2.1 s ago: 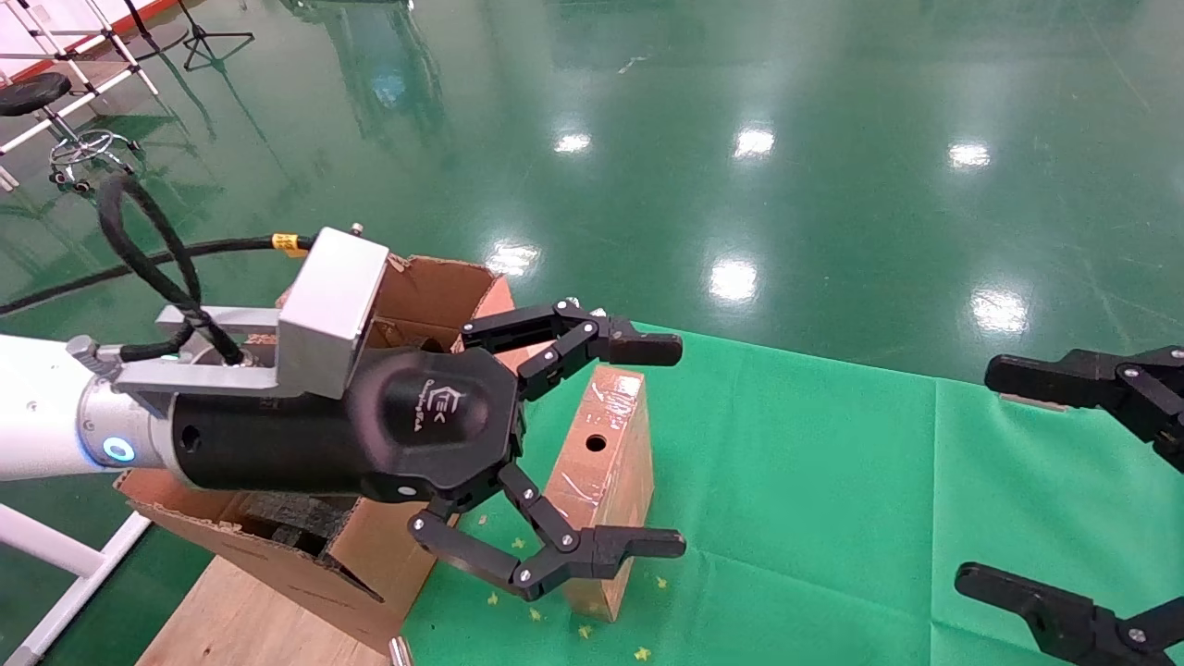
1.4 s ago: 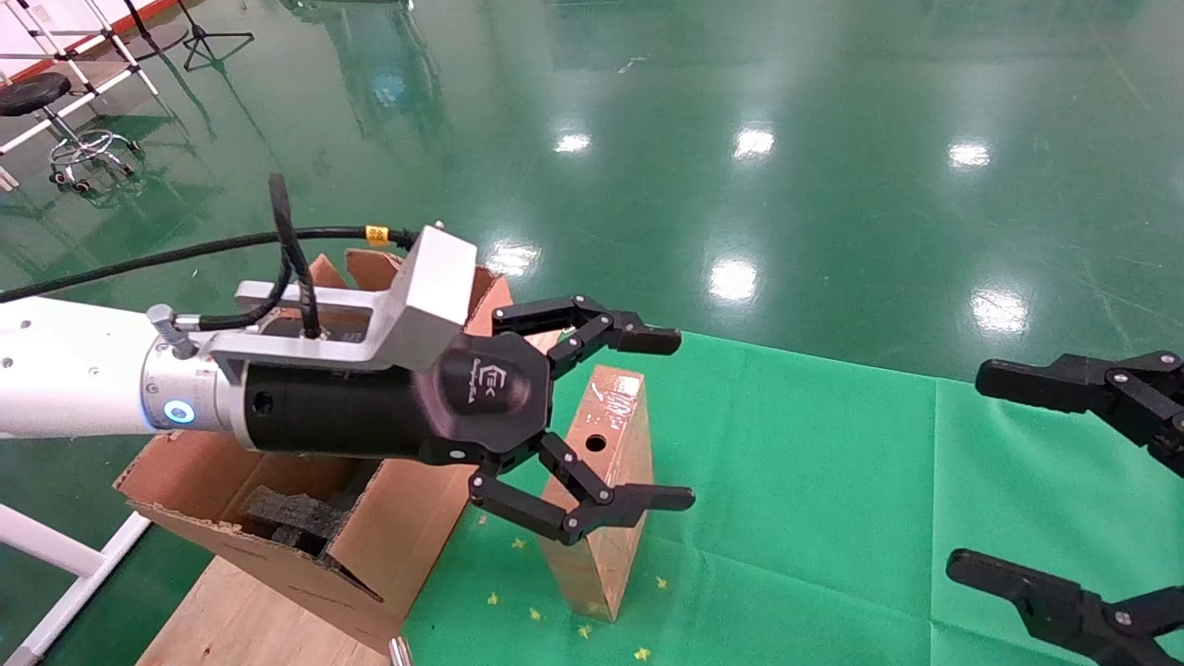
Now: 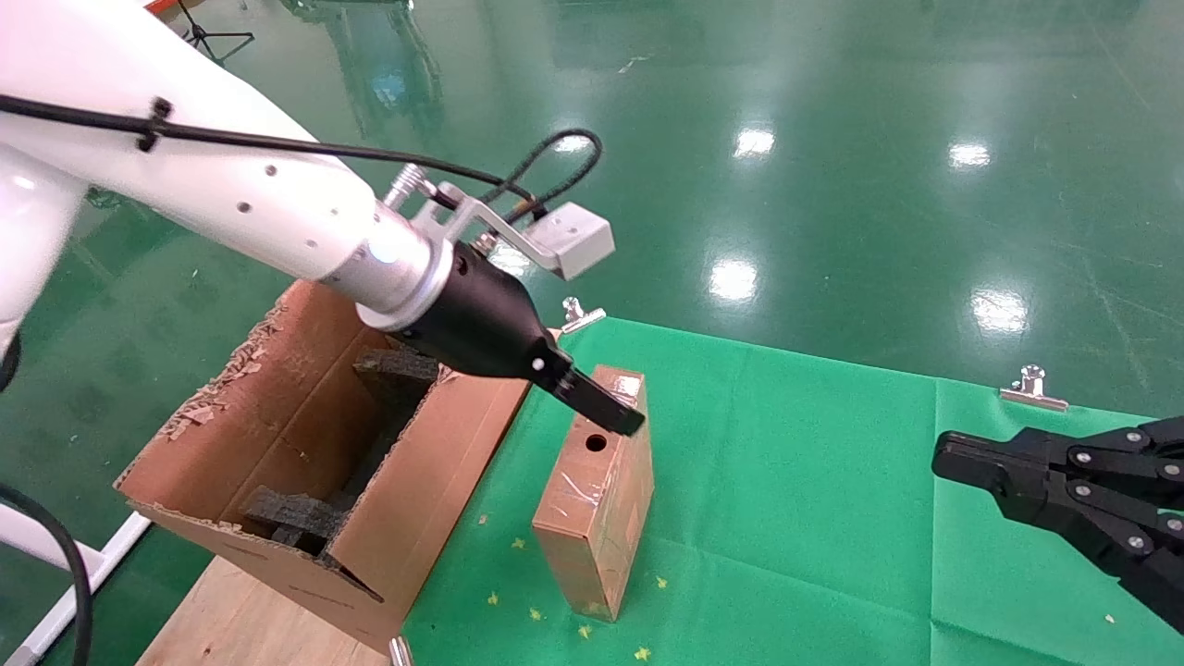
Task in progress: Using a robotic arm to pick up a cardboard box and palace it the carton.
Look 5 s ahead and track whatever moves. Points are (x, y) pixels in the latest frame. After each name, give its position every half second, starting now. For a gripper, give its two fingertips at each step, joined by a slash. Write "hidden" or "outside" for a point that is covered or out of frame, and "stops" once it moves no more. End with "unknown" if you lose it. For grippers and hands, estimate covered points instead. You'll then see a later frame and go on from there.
small taped cardboard box: (598, 490) (598, 490) (598, 490) (598, 490) (534, 400) (455, 288) (377, 176) (274, 310) (270, 387) (277, 394) (285, 415)
robot's left gripper: (641, 423)/(590, 371) (649, 468)/(595, 415) (641, 475)/(588, 423) (640, 474)/(587, 423) (638, 471)/(594, 428) (619, 391)/(597, 368) (430, 168)/(415, 152) (298, 269)/(284, 257) (280, 328)/(266, 319) (283, 332)/(269, 325) (300, 399)/(288, 392)
robot's right gripper: (1114, 519)/(1116, 503) (1114, 516)/(1115, 506) (1114, 516)/(1115, 506) (1114, 518)/(1116, 503) (1117, 545)/(1125, 481) (1142, 601)/(1156, 448) (1168, 637)/(1182, 434) stops

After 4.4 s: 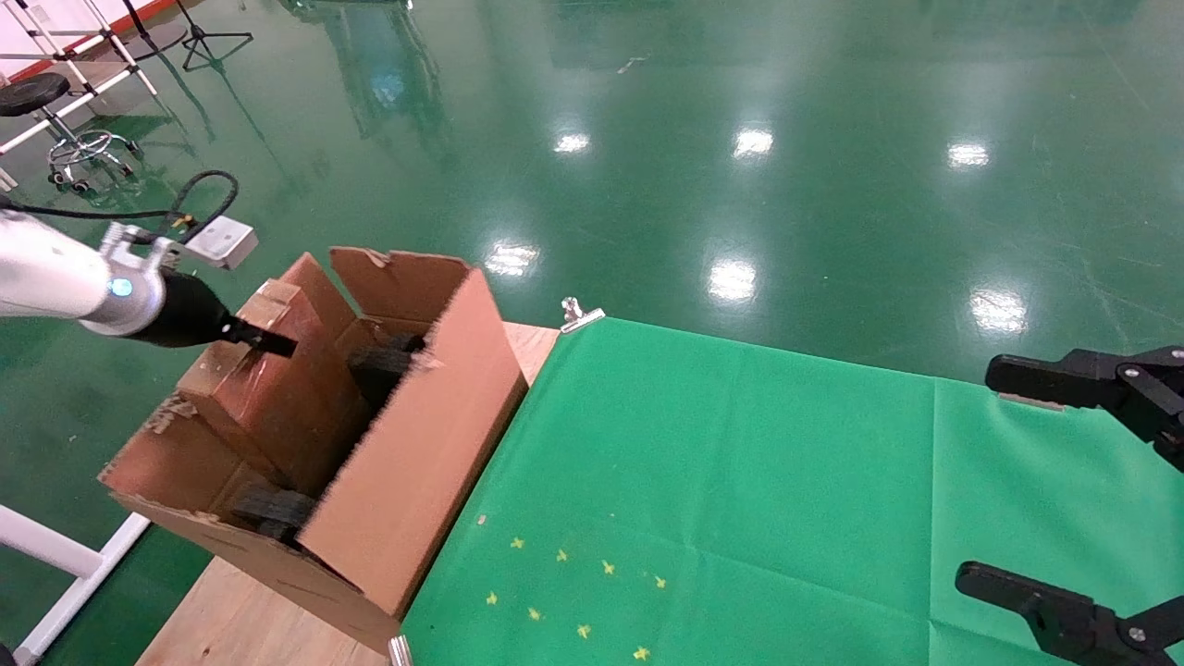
small taped cardboard box: (276, 390) (283, 411) (290, 431) (298, 451) (307, 437) (348, 470) stops
robot's left gripper: (281, 329)/(267, 322) (297, 382)/(284, 376) (311, 431)/(299, 425) (315, 434)/(299, 427) (329, 406)/(297, 391) (357, 357)/(314, 334) (375, 337)/(333, 311) (430, 331)/(393, 299) (515, 336)/(486, 288) (591, 369)/(570, 295) (655, 457)/(646, 333)

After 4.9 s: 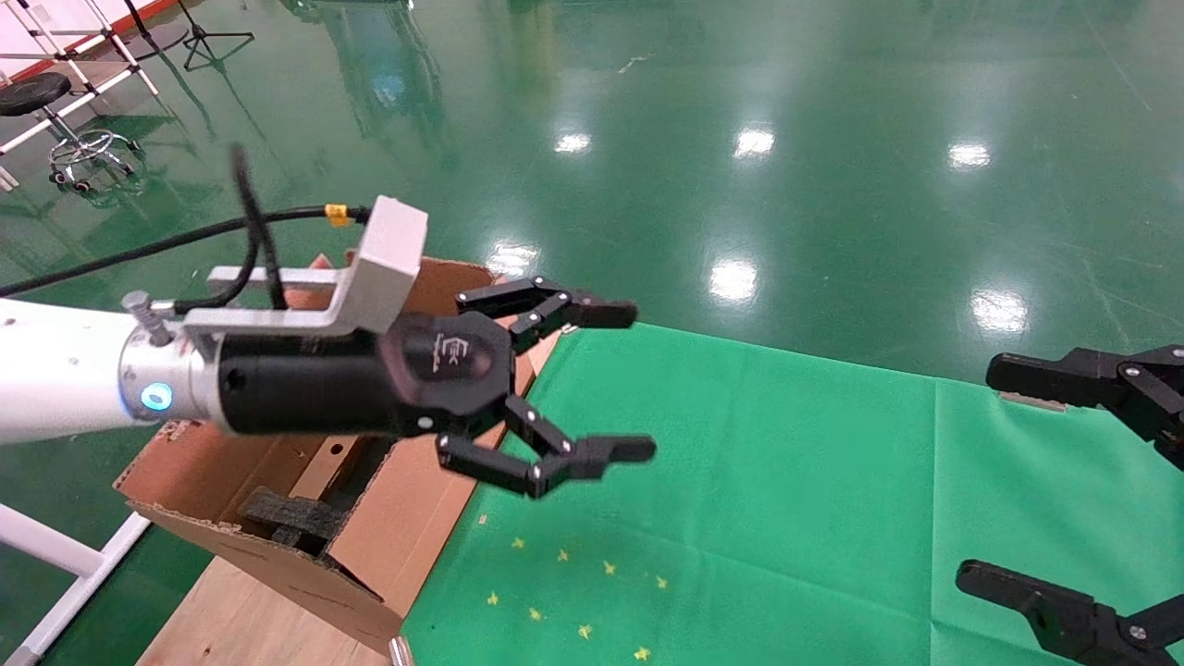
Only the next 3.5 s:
robot's left gripper: (644, 433)/(632, 322) (677, 545)/(679, 374) (675, 537)/(677, 370) (674, 529)/(675, 367) stops

